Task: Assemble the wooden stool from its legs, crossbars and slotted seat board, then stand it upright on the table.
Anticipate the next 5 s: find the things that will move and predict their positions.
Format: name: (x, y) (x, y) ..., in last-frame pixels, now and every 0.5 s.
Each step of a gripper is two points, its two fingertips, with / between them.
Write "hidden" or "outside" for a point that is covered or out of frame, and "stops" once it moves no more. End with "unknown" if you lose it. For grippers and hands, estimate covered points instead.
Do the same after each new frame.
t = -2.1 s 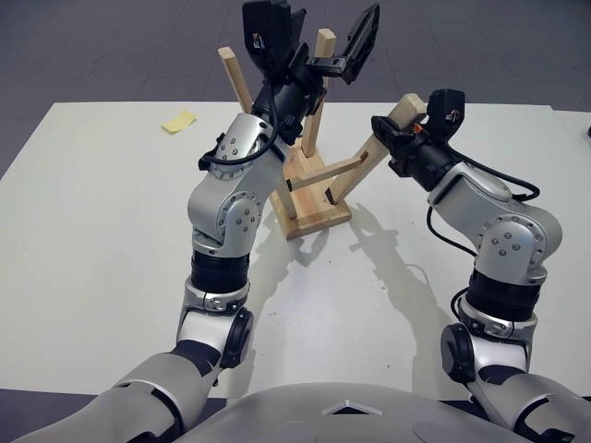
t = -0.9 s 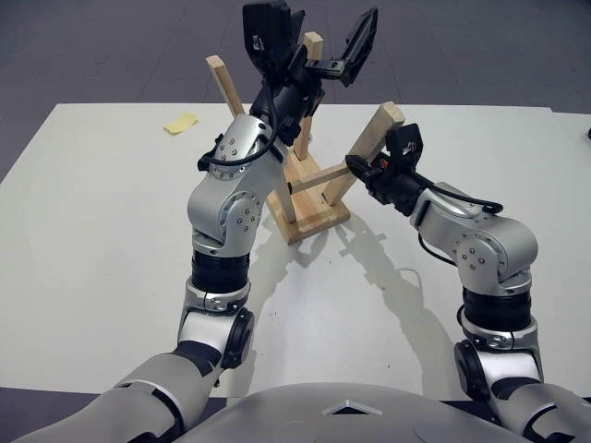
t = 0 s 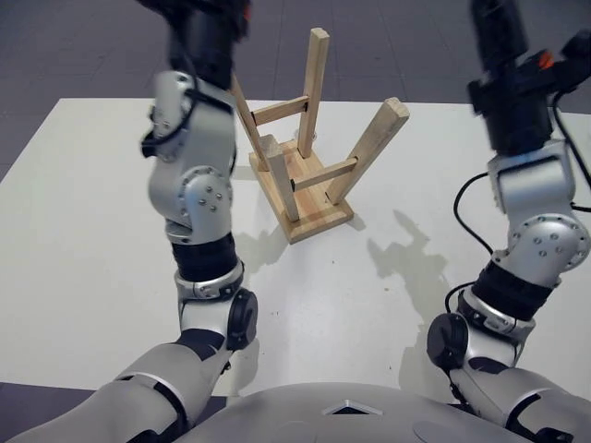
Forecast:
left gripper: outside (120, 135)/(175, 126) (170, 143)/(223, 139) (130, 146)/(179, 127) (132, 151)/(178, 130) (136, 136)/(182, 114) (108, 87)/(162, 62) (88, 77)/(152, 52) (128, 114)/(195, 96) (176, 129)/(246, 125) (144, 150)/(207, 137)
right gripper: (477, 0)/(530, 0) (395, 114)/(458, 113) (368, 115)/(420, 110) (412, 24)/(457, 27) (340, 61)/(380, 67) outside (450, 0)/(502, 0) (434, 39)/(487, 52) (396, 102)/(455, 112) (390, 129)/(453, 133) (398, 132)/(457, 137)

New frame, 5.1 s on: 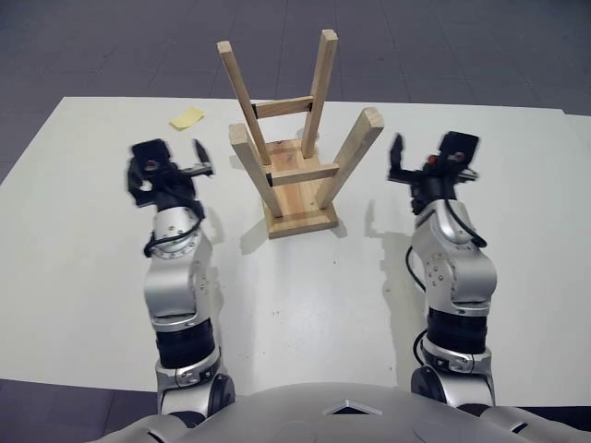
wooden stool: (298, 150) (296, 146) (288, 147) (279, 148) (270, 149) (258, 146) (263, 144) (296, 145) (326, 149) (329, 155) (325, 168)
left gripper: (134, 155)/(196, 139) (178, 139)/(243, 141) (135, 157)/(197, 146) (92, 176)/(152, 150) (61, 185)/(118, 151) (74, 162)/(130, 134) (98, 121)/(154, 108) (150, 87)/(207, 95) (205, 99)/(258, 117) (210, 106)/(265, 124) (199, 129)/(256, 141)
right gripper: (399, 133)/(457, 138) (370, 123)/(428, 122) (354, 131)/(407, 121) (337, 139)/(387, 120) (330, 138)/(379, 116) (366, 106)/(420, 98) (380, 92)/(436, 92) (385, 102)/(443, 100) (408, 117)/(469, 116) (397, 145)/(454, 134) (388, 162)/(441, 145)

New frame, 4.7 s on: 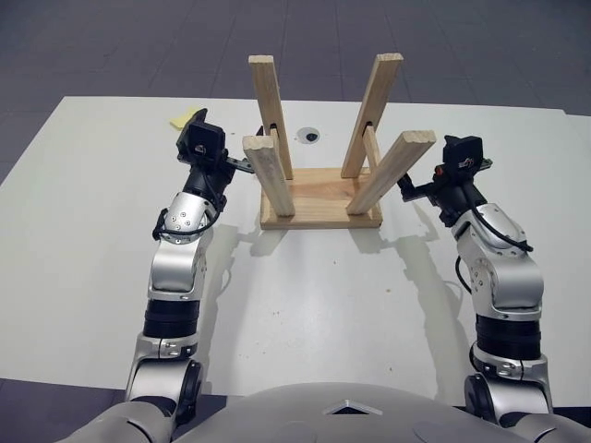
wooden stool: (327, 159) (323, 174) (332, 178) (338, 181) (336, 180) (336, 180) (336, 180) (333, 180) (324, 184) (317, 189) (316, 191)
left gripper: (205, 109)/(262, 126) (196, 143)/(252, 150) (180, 149)/(241, 148) (166, 148)/(231, 142) (153, 116)/(210, 123) (183, 117)/(215, 149) (247, 165)/(264, 197) (257, 174)/(268, 192) (249, 138)/(258, 147) (247, 103)/(254, 105) (260, 107)/(267, 106)
right gripper: (392, 153)/(446, 137) (385, 168)/(438, 150) (408, 142)/(464, 128) (423, 121)/(481, 110) (440, 106)/(483, 91) (463, 125)/(479, 98) (429, 187)/(440, 152) (418, 185)/(435, 161) (395, 137)/(409, 124) (373, 92)/(381, 90) (356, 97)/(364, 98)

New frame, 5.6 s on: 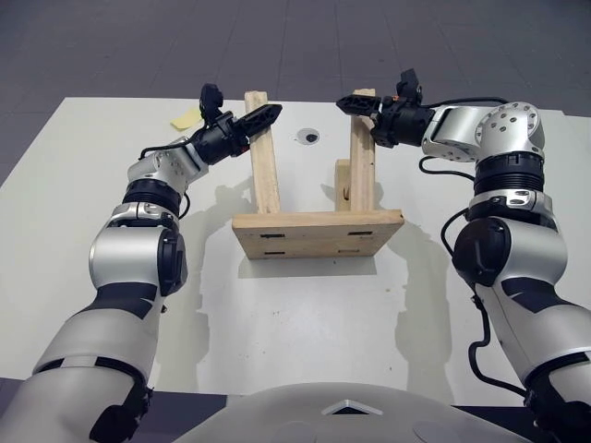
wooden stool: (315, 193) (312, 194) (310, 195) (308, 195) (307, 195) (307, 195) (307, 195) (306, 200) (306, 200) (298, 183) (288, 160)
left gripper: (275, 112)/(282, 107) (272, 129)/(285, 116) (226, 119)/(238, 103) (169, 103)/(178, 86) (166, 132)/(177, 144) (228, 203)/(242, 258) (247, 218)/(259, 265) (248, 227)/(255, 256) (231, 194)/(240, 212) (209, 127)/(218, 134) (207, 86)/(212, 81)
right gripper: (336, 103)/(344, 107) (332, 96)/(344, 116) (371, 78)/(384, 93) (419, 56)/(433, 62) (443, 107)/(457, 94) (414, 231)/(422, 188) (384, 252)/(387, 210) (375, 244)/(378, 217) (381, 208)/(390, 188) (381, 146)/(396, 133) (371, 102)/(380, 101)

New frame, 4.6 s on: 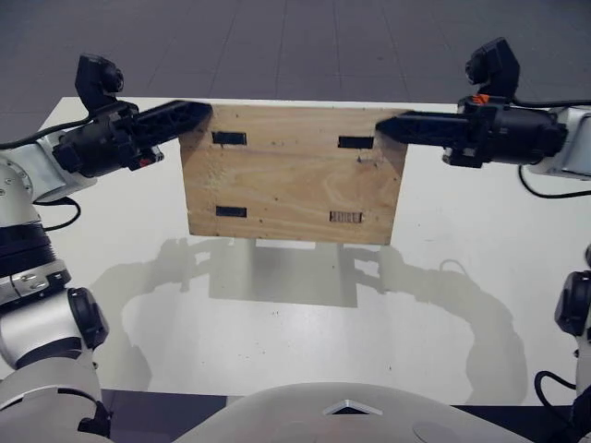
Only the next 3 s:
wooden stool: (293, 174) (287, 154) (281, 136) (286, 129) (293, 134) stops
left gripper: (205, 107)/(212, 109) (208, 79)/(212, 71) (211, 52)/(210, 33) (205, 35)/(190, 4) (208, 55)/(209, 12) (145, 27)/(189, 6) (91, 0)/(169, 0)
right gripper: (375, 126)/(390, 119) (370, 93)/(377, 95) (367, 59)/(365, 72) (394, 24)/(375, 71) (395, 17)/(379, 71) (405, 8)/(439, 33) (415, 0)/(489, 0)

